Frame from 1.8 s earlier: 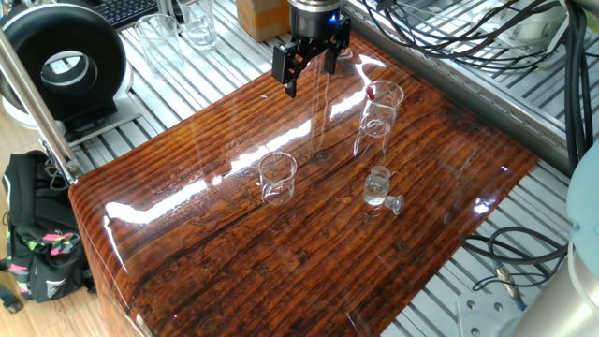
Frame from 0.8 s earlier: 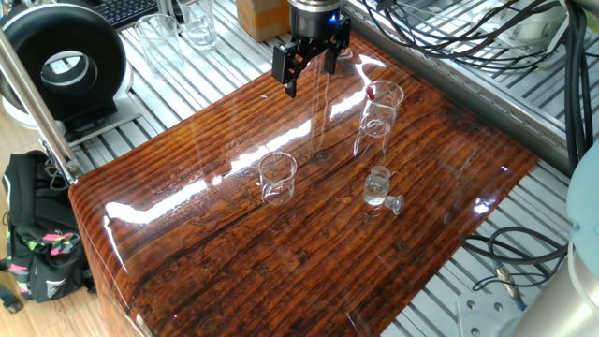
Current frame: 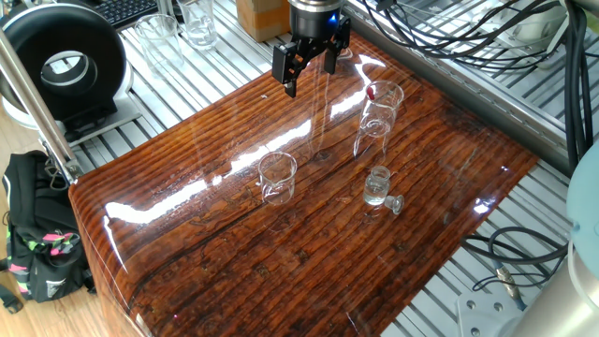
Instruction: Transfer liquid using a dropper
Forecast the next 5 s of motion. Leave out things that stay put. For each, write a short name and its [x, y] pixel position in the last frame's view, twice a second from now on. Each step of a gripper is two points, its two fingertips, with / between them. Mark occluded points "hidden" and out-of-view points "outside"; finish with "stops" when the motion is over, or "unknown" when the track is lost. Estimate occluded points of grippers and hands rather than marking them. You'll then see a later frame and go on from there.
gripper: [292, 95]/[327, 75] [297, 80]/[297, 80] [294, 70]/[294, 70] [330, 87]/[330, 86] [357, 82]/[357, 81] [367, 77]/[368, 77] [371, 84]/[372, 74] [364, 92]/[365, 74] [357, 87]/[359, 71] [362, 87]/[364, 72] [364, 95]/[367, 79]

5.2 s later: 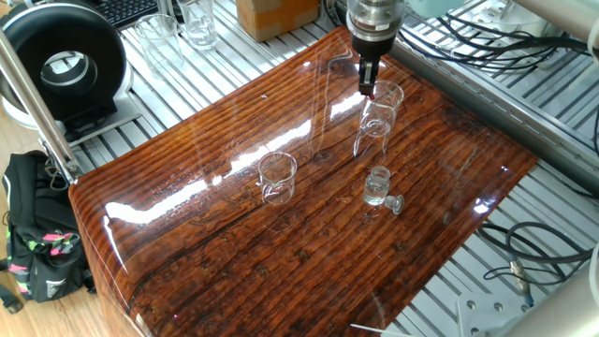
gripper: [365, 96]/[367, 81] [365, 96]/[367, 81] [364, 93]/[366, 76] [363, 89]/[365, 72] [360, 92]/[363, 72] [359, 92]/[362, 72] [353, 93]/[356, 74] [356, 96]/[359, 77] [362, 101]/[365, 83] [367, 105]/[370, 87] [369, 105]/[372, 88]

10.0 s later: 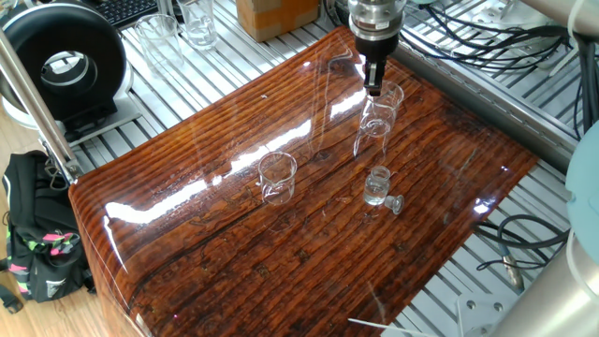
gripper: [373, 97]/[375, 90] [372, 98]/[374, 89] [371, 100]/[373, 87] [369, 102]/[371, 88] [364, 105]/[367, 92] [368, 106]/[371, 93] stops

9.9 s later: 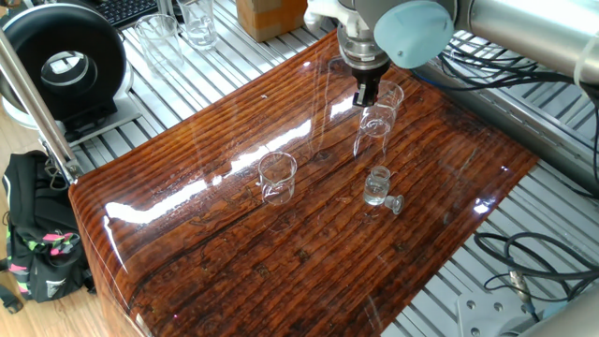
glass dropper with red bulb: [378, 110] [380, 105] [383, 96] [385, 88] [385, 87] [383, 97] [382, 109] [381, 120] [381, 127] stops
gripper: [369, 106]/[372, 96] [370, 104]/[372, 97] [372, 101]/[373, 98] [372, 98]/[373, 97] [375, 89]/[376, 88] [380, 74]/[380, 73] [379, 70]/[380, 70] [377, 75]/[378, 75] [376, 95]/[376, 95] [375, 104]/[375, 103] [374, 105]/[375, 105]

